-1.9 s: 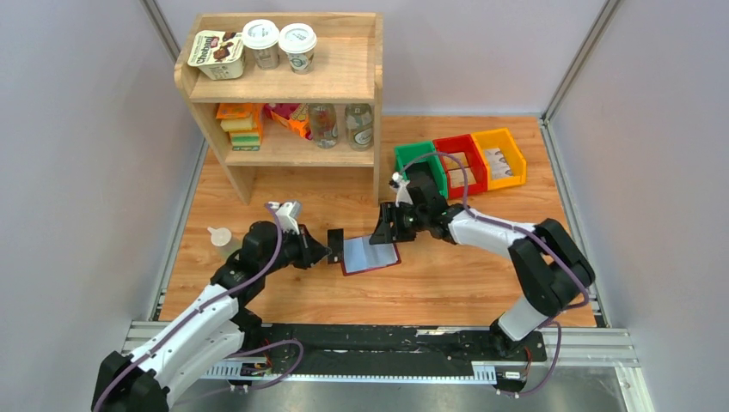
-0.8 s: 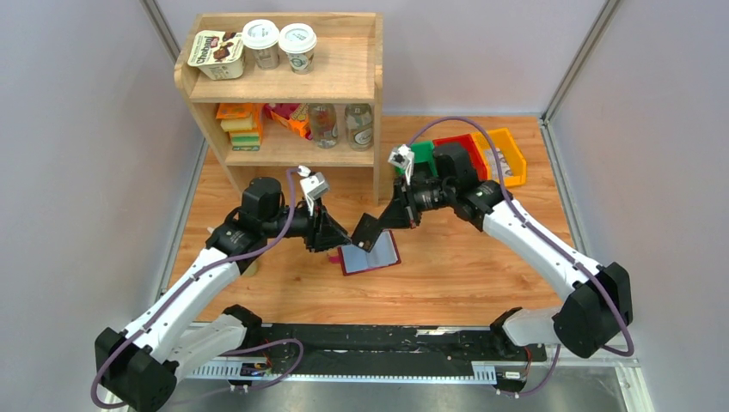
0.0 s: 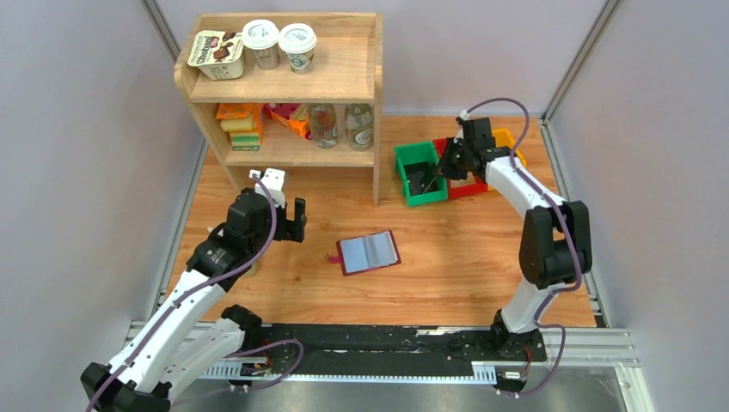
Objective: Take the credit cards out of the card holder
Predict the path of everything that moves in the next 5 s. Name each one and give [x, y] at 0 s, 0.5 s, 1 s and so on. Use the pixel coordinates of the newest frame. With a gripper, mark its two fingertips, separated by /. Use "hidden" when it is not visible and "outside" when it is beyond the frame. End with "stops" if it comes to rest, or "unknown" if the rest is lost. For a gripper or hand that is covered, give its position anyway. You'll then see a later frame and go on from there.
robot's left gripper: [272, 211]/[304, 218] [284, 219]/[314, 225] [311, 237]/[333, 237] [322, 255]/[337, 253] [335, 259]/[342, 257] [339, 261]/[345, 260] [330, 263]/[340, 261] [336, 245]/[345, 243] [340, 261]/[348, 259] stops
robot's right gripper: [434, 173]/[434, 173] [427, 167]/[446, 173] [388, 229]/[409, 228] [374, 252]/[392, 251] [370, 255]/[382, 254] [349, 253]/[358, 252] [344, 250]/[356, 248] [359, 241]/[371, 240] [360, 252]/[369, 251] [362, 255]/[366, 255] [361, 257]/[364, 258]

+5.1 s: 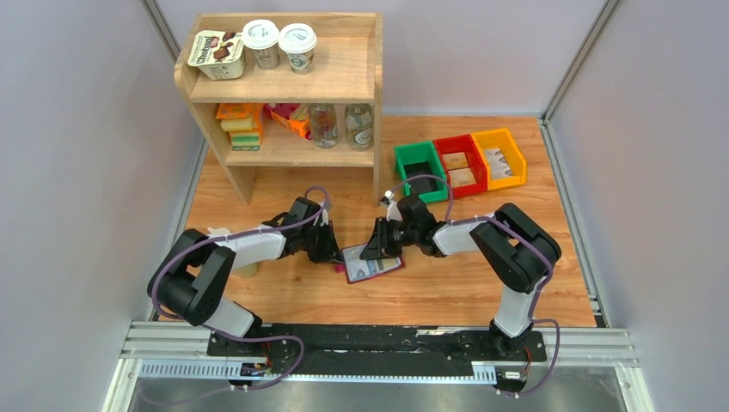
silver credit card: [360, 264] [360, 264] [362, 265] [364, 265] [365, 264] [364, 264] [362, 265] [363, 265] [364, 264] [367, 263] [390, 239]
robot's left gripper: [345, 262]/[345, 262] [345, 263]/[345, 263] [344, 263]/[344, 263] [344, 263]/[344, 263] [345, 263]/[345, 263] [342, 262]/[342, 262] [339, 243]/[343, 243] [351, 259]/[352, 259] [355, 264]/[355, 264] [355, 264]/[355, 264] [346, 251]/[354, 252]
robot's right gripper: [359, 256]/[362, 257] [349, 255]/[350, 255] [351, 256]/[353, 257] [365, 258]/[366, 258] [376, 256]/[376, 256] [388, 255]/[389, 255] [369, 252]/[375, 253] [367, 253]/[374, 253] [365, 255]/[373, 256] [370, 254]/[370, 254] [393, 235]/[393, 235]

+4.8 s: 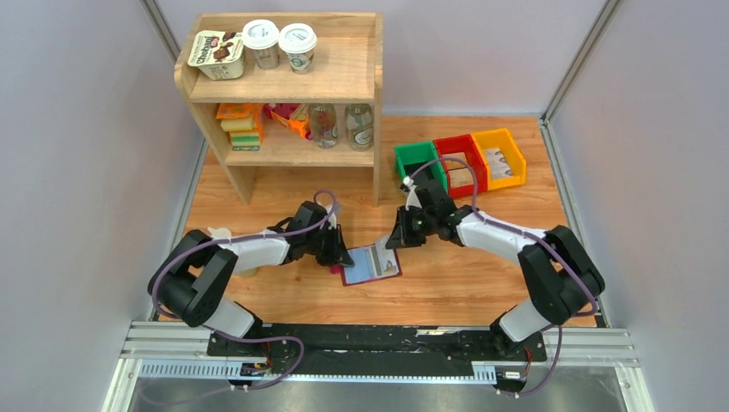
silver credit card: [385, 255] [395, 220] [391, 242] [385, 233] [377, 222] [377, 186] [388, 176] [390, 175] [400, 171] [454, 153] [503, 152]
robot's left gripper: [352, 263]/[352, 263] [351, 203]/[365, 216] [367, 209]/[367, 233] [380, 232]/[378, 239] [375, 227]/[375, 227] [363, 183]/[363, 183] [372, 173]/[372, 173] [373, 173]/[373, 173] [372, 181]/[373, 181] [341, 221]/[357, 227] [322, 226]/[343, 228]
robot's right gripper: [386, 246]/[386, 246] [395, 215]/[395, 215] [390, 236]/[390, 236] [386, 241]/[386, 241] [383, 240]/[397, 210] [404, 212]/[432, 197] [396, 203]/[410, 191] [399, 180]/[404, 176] [406, 175]/[406, 175] [467, 154]/[467, 154] [521, 152]/[521, 152]

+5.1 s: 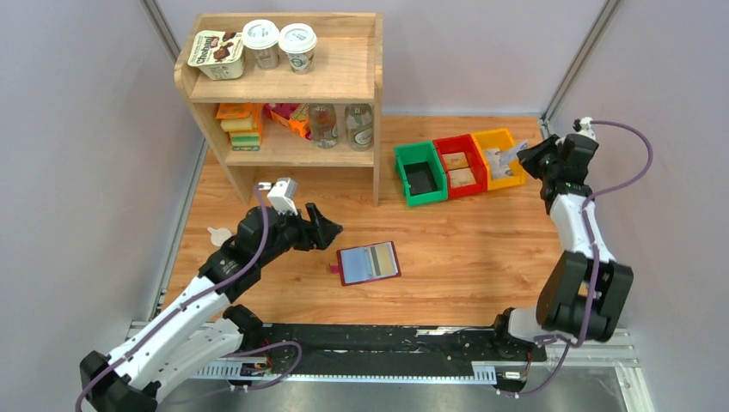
silver credit card: [514, 153] [502, 161] stops
gold credit card: [383, 261] [383, 261] [383, 261] [383, 261] [383, 261] [383, 261] [382, 260] [376, 259] [367, 261] [358, 264] [358, 264]
robot's left gripper: [319, 225]/[341, 226] [310, 235]/[333, 235] [313, 240]/[335, 241] [319, 249]/[339, 250] [322, 261]/[339, 261] [326, 269]/[338, 269] [332, 269]/[337, 269] [333, 269]/[337, 269] [334, 268]/[338, 268] [334, 269]/[338, 269] [329, 261]/[338, 262]
robot's right gripper: [520, 152]/[520, 152] [502, 158]/[502, 158] [508, 153]/[524, 164] [428, 185]/[453, 191] [380, 252]/[400, 250] [375, 260]/[394, 259] [372, 262]/[391, 260] [363, 260]/[381, 257] [353, 259]/[372, 255] [374, 254]/[398, 250] [358, 254]/[375, 251]

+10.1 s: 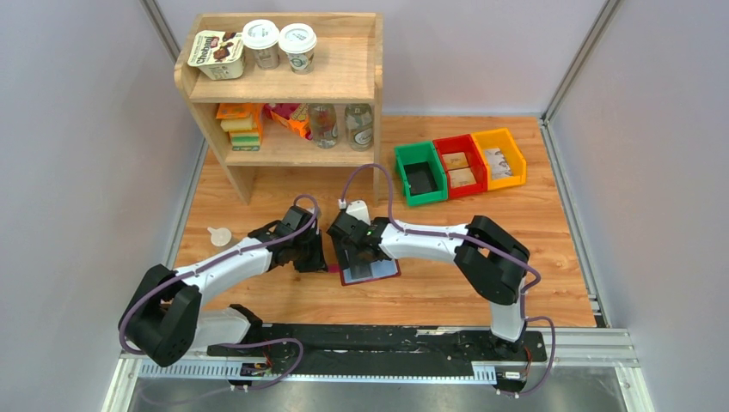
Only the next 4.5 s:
robot's left gripper: [326, 269]/[326, 269] [326, 268]/[326, 268] [325, 269]/[325, 269] [319, 267]/[325, 266] [338, 250]/[341, 250] [345, 264]/[345, 264] stops
robot's right gripper: [349, 261]/[375, 253] [357, 255]/[382, 248] [378, 249]/[403, 244] [374, 244]/[393, 241] [357, 257]/[367, 256] [356, 260]/[362, 260] [355, 257]/[358, 257] [352, 259]/[357, 260] [358, 259]/[360, 259] [364, 255]/[364, 255]

